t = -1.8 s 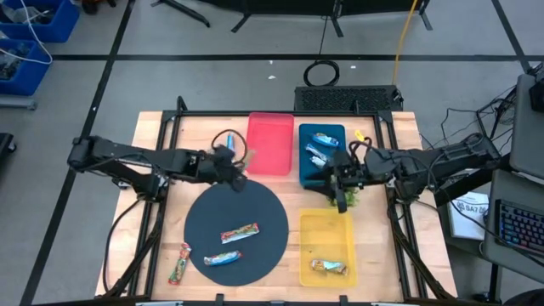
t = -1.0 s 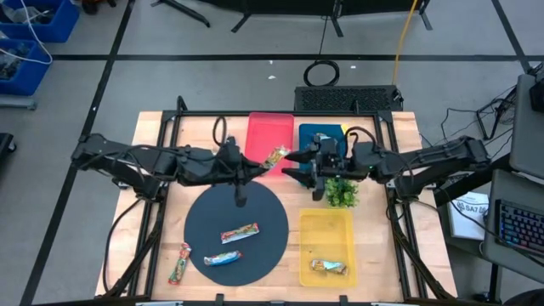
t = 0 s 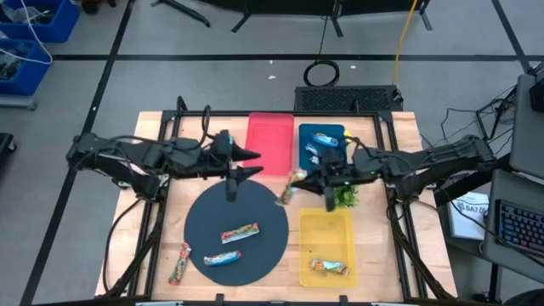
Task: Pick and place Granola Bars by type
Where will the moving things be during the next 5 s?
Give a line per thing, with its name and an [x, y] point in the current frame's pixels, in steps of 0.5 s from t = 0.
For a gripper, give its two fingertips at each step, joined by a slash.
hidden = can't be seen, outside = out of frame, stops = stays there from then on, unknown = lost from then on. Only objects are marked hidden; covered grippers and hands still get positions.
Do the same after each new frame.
gold and blue granola bar: [291, 187] [320, 229] [325, 245] stops
gold and blue granola bar: hidden [219, 160] [219, 160] [219, 160] [219, 160] [219, 160] [220, 159] hidden hidden [259, 156] [272, 167]
robot's left gripper: [261, 156]/[264, 168] [230, 129]/[239, 139] [226, 134]/[236, 143] [203, 151]/[216, 150] [210, 161]/[221, 156] [214, 167]/[224, 162] [217, 166]/[226, 160] [230, 166]/[231, 165] [248, 165]/[249, 165] [256, 168]/[256, 169] [268, 180]/[269, 181]
robot's right gripper: [292, 182]/[292, 182] [322, 232]/[322, 231] [330, 248]/[330, 247] [330, 256]/[329, 247] [316, 246]/[313, 238] [318, 243]/[315, 234] [317, 241]/[314, 232] [312, 234]/[310, 224] [298, 206]/[299, 197] [278, 173]/[279, 163] [275, 171]/[275, 160]

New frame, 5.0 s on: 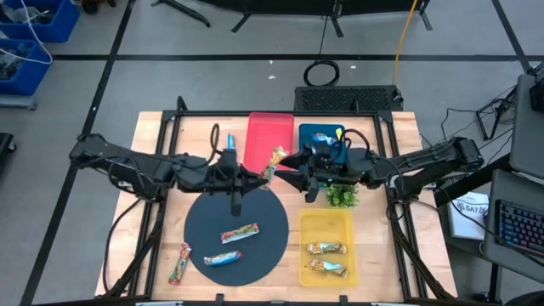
gold and blue granola bar: [272, 167] [281, 176] [298, 203] hidden [326, 240] stops
gold and blue granola bar: [230, 149] [230, 149] [230, 149] [230, 149] [230, 149] [232, 149] hidden [246, 150] [255, 167] [270, 176] [273, 179]
robot's left gripper: [268, 180]/[269, 181] [277, 185]/[278, 186] [263, 167]/[263, 179] [224, 131]/[235, 135] [220, 137]/[232, 139] [225, 152]/[236, 152] [232, 156]/[235, 156] [243, 160]/[244, 161] [254, 178]/[254, 180] [272, 190]/[272, 192] [277, 187]/[277, 189]
robot's right gripper: [275, 171]/[275, 160] [276, 172]/[276, 170] [292, 199]/[292, 198] [317, 229]/[317, 227] [326, 242]/[326, 235] [323, 242]/[324, 232] [319, 242]/[320, 234] [292, 208]/[294, 199] [281, 179]/[283, 170] [276, 178]/[277, 169] [275, 179]/[275, 176]

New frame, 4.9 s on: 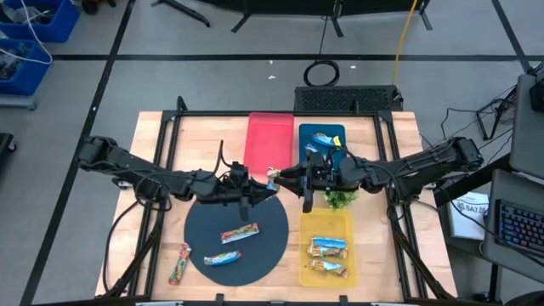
gold and blue granola bar: [272, 178] [278, 181] [301, 189] [322, 218] [324, 229] [323, 233] [325, 224] stops
red and green granola bar: [240, 233] [240, 233] [240, 233] [240, 233] [240, 233] [240, 233] [240, 233] [240, 233] [241, 227] [259, 170] [267, 144]
robot's left gripper: [277, 189]/[277, 190] [273, 192]/[271, 198] [260, 169]/[258, 180] [226, 147]/[234, 150] [221, 190]/[226, 199] [219, 216]/[224, 226] [226, 221]/[232, 232] [229, 232]/[235, 243] [232, 232]/[233, 233] [250, 180]/[251, 181] [258, 143]/[259, 144]
robot's right gripper: [275, 181]/[275, 175] [281, 177]/[281, 177] [307, 176]/[307, 176] [329, 224]/[329, 224] [331, 232]/[331, 232] [322, 238]/[323, 230] [305, 247]/[304, 239] [306, 238]/[305, 230] [306, 238]/[304, 230] [310, 234]/[308, 225] [310, 234]/[308, 226]

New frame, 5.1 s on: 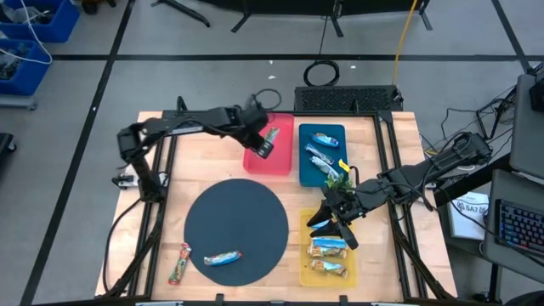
red and green granola bar: [268, 141] [273, 160] stops
blue granola bar with red ends: [223, 258] [223, 258] [223, 258] [223, 258] [223, 258] [223, 256] [225, 248] [228, 241] [230, 234] [232, 229] [232, 229]
robot's left gripper: [261, 146]/[262, 146] [271, 164]/[273, 166] [257, 176]/[258, 187] [242, 215]/[238, 230] [224, 235]/[221, 249] [219, 251]/[219, 265] [222, 258]/[222, 271] [219, 260]/[219, 261] [232, 215]/[232, 215] [235, 196]/[235, 196] [234, 220]/[238, 225]
robot's right gripper: [310, 234]/[308, 226] [310, 234]/[307, 226] [312, 235]/[308, 227] [332, 238]/[328, 229] [348, 245]/[342, 235] [357, 248]/[349, 239] [358, 248]/[350, 239] stops

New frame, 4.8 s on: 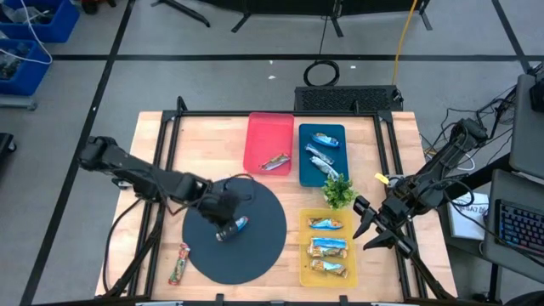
robot's left gripper: [232, 223]/[234, 225] [231, 221]/[237, 227] [236, 230]/[240, 236] [236, 230]/[236, 231] [235, 222]/[235, 222] [228, 231]/[229, 233] [222, 230]/[225, 239] [228, 218]/[232, 227] [227, 223]/[228, 233] stops

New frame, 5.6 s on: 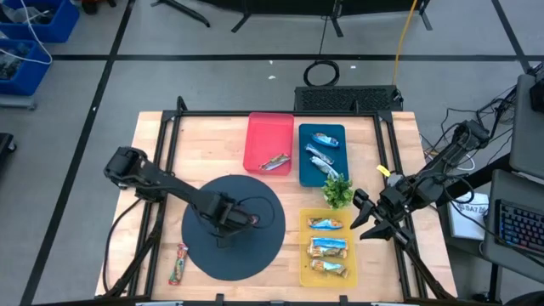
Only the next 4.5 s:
blue granola bar with red ends: [241, 224] [256, 184] [260, 172] [264, 160] [268, 150] stops
robot's left gripper: [226, 224]/[226, 226] [243, 189]/[243, 190] [252, 148]/[253, 149] [260, 153]/[261, 154] [250, 150]/[257, 158] [229, 191]/[238, 196] [192, 239]/[204, 242] [171, 265]/[183, 266] [174, 266]/[186, 267] [171, 260]/[182, 261]
robot's right gripper: [359, 237]/[351, 228] [359, 237]/[351, 228] [359, 237]/[351, 228] [360, 236]/[351, 228] [361, 238]/[353, 230] [361, 240]/[353, 232] [371, 251]/[361, 244] [376, 256]/[366, 250] [379, 258]/[368, 252] [380, 260]/[369, 254]

